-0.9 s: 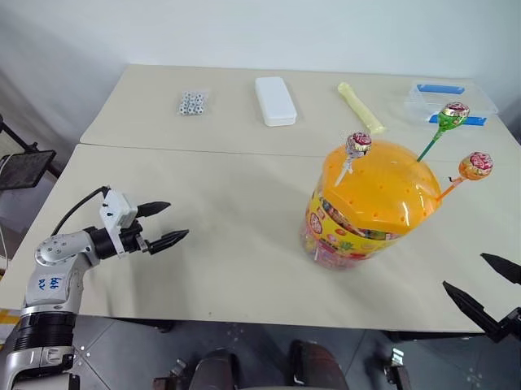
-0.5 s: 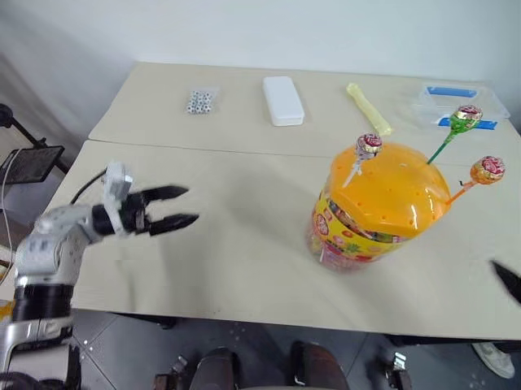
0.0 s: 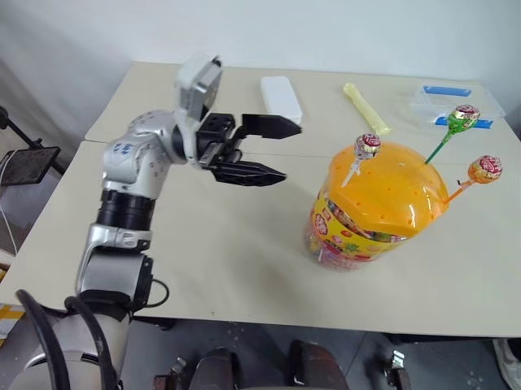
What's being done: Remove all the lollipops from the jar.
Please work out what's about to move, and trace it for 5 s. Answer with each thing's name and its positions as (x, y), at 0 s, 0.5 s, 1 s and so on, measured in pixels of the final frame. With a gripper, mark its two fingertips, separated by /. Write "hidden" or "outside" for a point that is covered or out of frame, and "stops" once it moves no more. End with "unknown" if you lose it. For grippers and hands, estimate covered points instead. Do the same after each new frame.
purple and white lollipop: (361, 155) (361, 155) (344, 117) (327, 78) (281, 62) (176, 189) (158, 217) hidden hidden hidden hidden
orange lollipop: (476, 174) (476, 174) (476, 174) (476, 174) (476, 174) (476, 174) (476, 174) (476, 174) (476, 174) (493, 154) hidden
left gripper: (302, 130)/(287, 176) (355, 141)/(342, 182) (345, 118)/(338, 145) (336, 94)/(334, 108) (292, 87)/(294, 91) (178, 201)/(180, 204) (150, 218)/(157, 236) (197, 186)/(199, 219) (248, 158)/(243, 200) (247, 157)/(241, 198) (265, 195)/(256, 243)
right gripper: outside outside outside outside outside (508, 254)/(487, 291) (500, 232)/(476, 264) (473, 190)/(452, 221) (444, 155)/(427, 184) (453, 169)/(449, 173) outside

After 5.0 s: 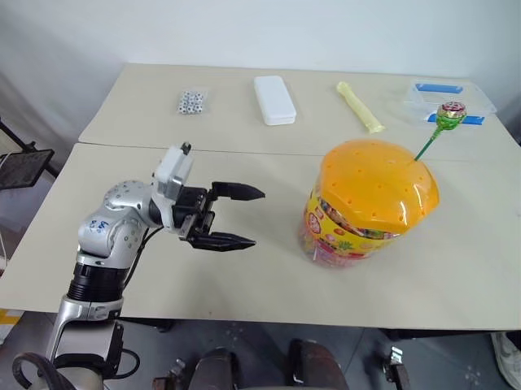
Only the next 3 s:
green lollipop: (452, 125) (452, 125) (453, 125) (456, 123) (461, 117) hidden (519, 227)
left gripper: (265, 195)/(256, 243) (263, 203)/(255, 249) (260, 190)/(256, 233) (258, 172)/(256, 210) (257, 158)/(256, 193) (270, 193)/(264, 239) (277, 211)/(267, 262)
right gripper: outside (498, 265)/(493, 267) (499, 219)/(475, 235) (454, 176)/(441, 187) (420, 140)/(417, 145) outside outside

